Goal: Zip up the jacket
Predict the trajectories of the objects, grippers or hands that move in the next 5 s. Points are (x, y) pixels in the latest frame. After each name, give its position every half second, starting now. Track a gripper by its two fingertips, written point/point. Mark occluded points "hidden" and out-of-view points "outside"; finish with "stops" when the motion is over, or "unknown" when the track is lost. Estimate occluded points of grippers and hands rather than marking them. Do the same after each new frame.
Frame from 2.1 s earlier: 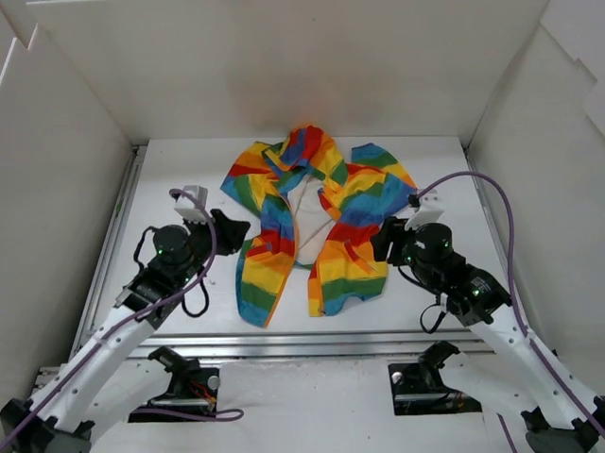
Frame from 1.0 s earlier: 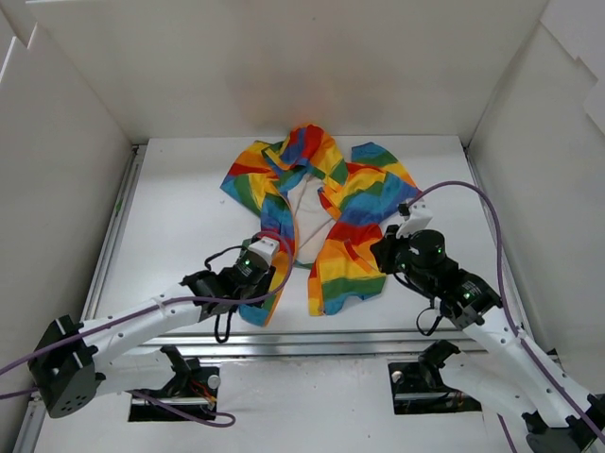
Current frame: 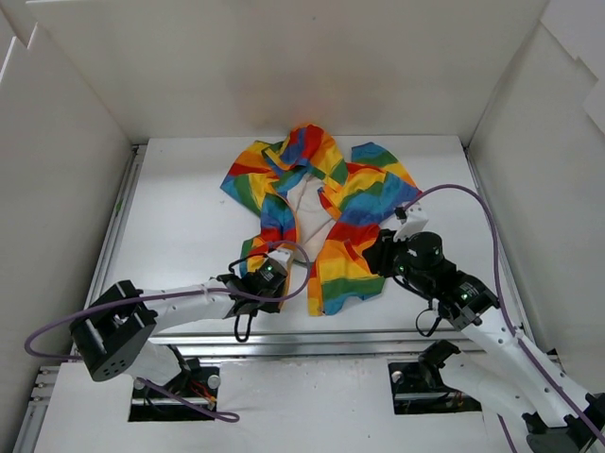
robot's left gripper: (280, 302)/(280, 302) (283, 288)/(283, 288) (285, 256)/(285, 256) (286, 248)/(286, 248) (286, 239)/(286, 239) stops
robot's right gripper: (364, 251)/(371, 250) (361, 255)/(361, 255) (332, 250)/(334, 250) (316, 251)/(322, 251) (299, 241)/(307, 243) (292, 239)/(299, 240) (289, 238)/(294, 240) (289, 235)/(289, 235) (287, 231)/(287, 231) (294, 230)/(294, 230) (295, 230)/(295, 230)

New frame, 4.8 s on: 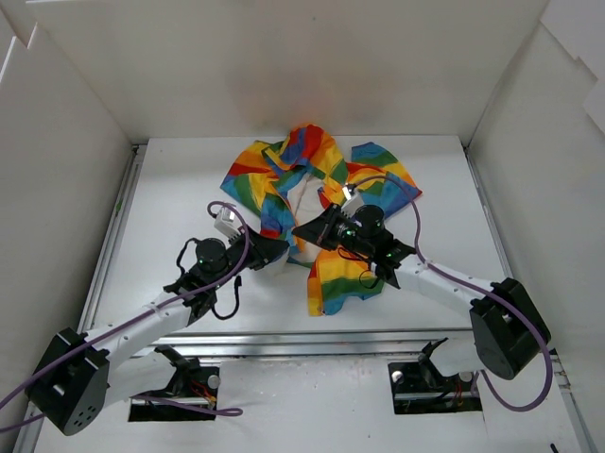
robot's left gripper: (287, 242)/(287, 242) (283, 237)/(283, 237) (259, 235)/(259, 235) (275, 250)/(275, 250) (275, 250)/(275, 250) (273, 248)/(273, 248) (268, 227)/(268, 227) (264, 236)/(264, 236) (267, 240)/(267, 240) stops
robot's right gripper: (294, 230)/(294, 230) (293, 227)/(304, 233) (321, 290)/(321, 290) (330, 311)/(347, 314) (329, 303)/(333, 304) (327, 299)/(327, 299) (307, 236)/(307, 236) (340, 307)/(340, 307) (342, 318)/(359, 322) (328, 318)/(340, 321) (324, 313)/(336, 318)

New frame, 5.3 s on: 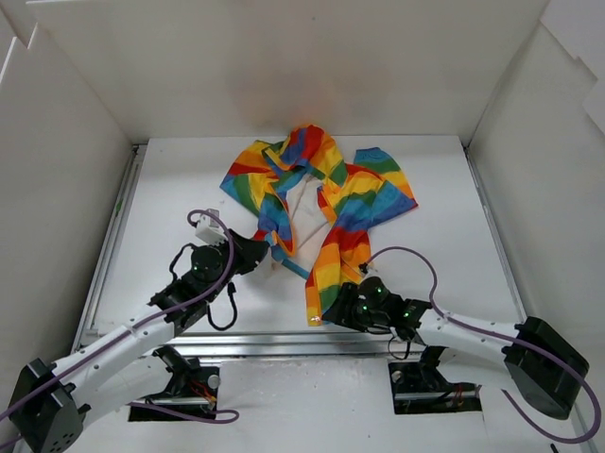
robot's right gripper: (324, 318)/(333, 321) (317, 317)/(326, 321) (327, 314)/(328, 314) (314, 312)/(323, 315) (312, 314)/(315, 315) (318, 305)/(318, 305) (309, 248)/(309, 248) (335, 301)/(335, 301) (341, 318)/(356, 323) (349, 320)/(353, 322) (352, 318)/(352, 318)

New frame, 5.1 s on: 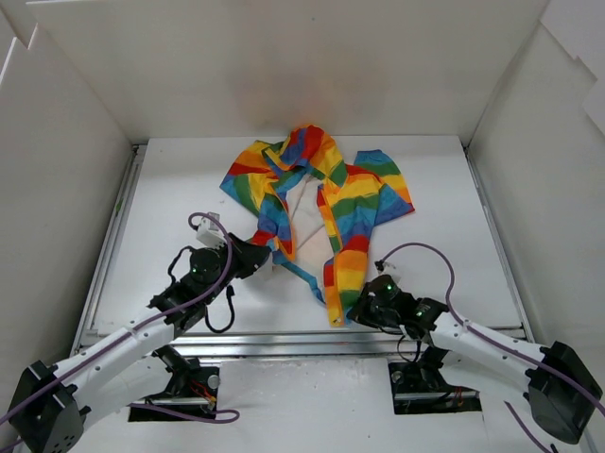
rainbow striped jacket: (318, 210) (314, 203) stops
robot's left gripper: (268, 247)/(268, 247) (271, 244)/(271, 244) (275, 235)/(275, 235) (277, 234)/(277, 234) (280, 233)/(280, 233) (282, 236)/(282, 236) (283, 242)/(283, 242) (274, 236)/(274, 236) (275, 232)/(275, 232) (280, 233)/(280, 233) (284, 233)/(284, 233)
robot's right gripper: (348, 315)/(348, 315) (312, 243)/(312, 243) (304, 233)/(304, 233) (304, 232)/(304, 232) (303, 231)/(303, 231) (306, 231)/(306, 231) stops

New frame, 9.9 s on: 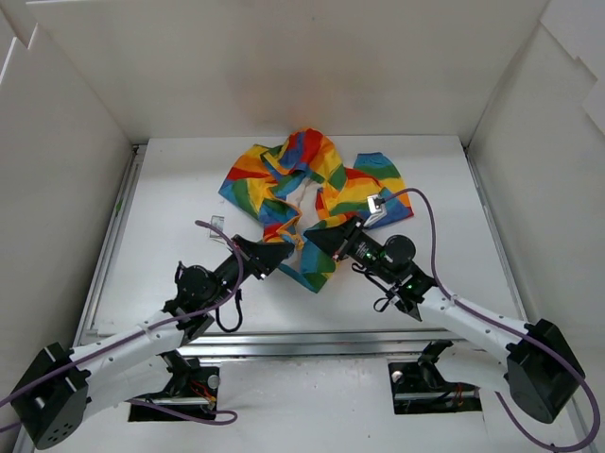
rainbow striped jacket: (311, 202) (310, 204) (310, 206) (309, 206) (309, 210) (309, 215) (309, 216) (310, 216) (310, 219) (307, 226) (304, 226)
robot's left gripper: (292, 243)/(292, 243) (295, 256)/(295, 256) (293, 259)/(293, 259) (285, 263)/(285, 263) (295, 286)/(295, 286) (290, 318)/(290, 318) (248, 273)/(256, 270) (250, 262)/(255, 260) (272, 219)/(272, 219) (236, 225)/(244, 220) (213, 282)/(220, 276)
robot's right gripper: (305, 232)/(305, 232) (306, 235)/(306, 235) (296, 235)/(296, 235) (285, 238)/(285, 238) (305, 263)/(305, 263) (321, 283)/(336, 283) (334, 287)/(335, 287) (328, 277)/(341, 277) (336, 293)/(336, 293) (329, 303)/(344, 300) (309, 286)/(309, 286)

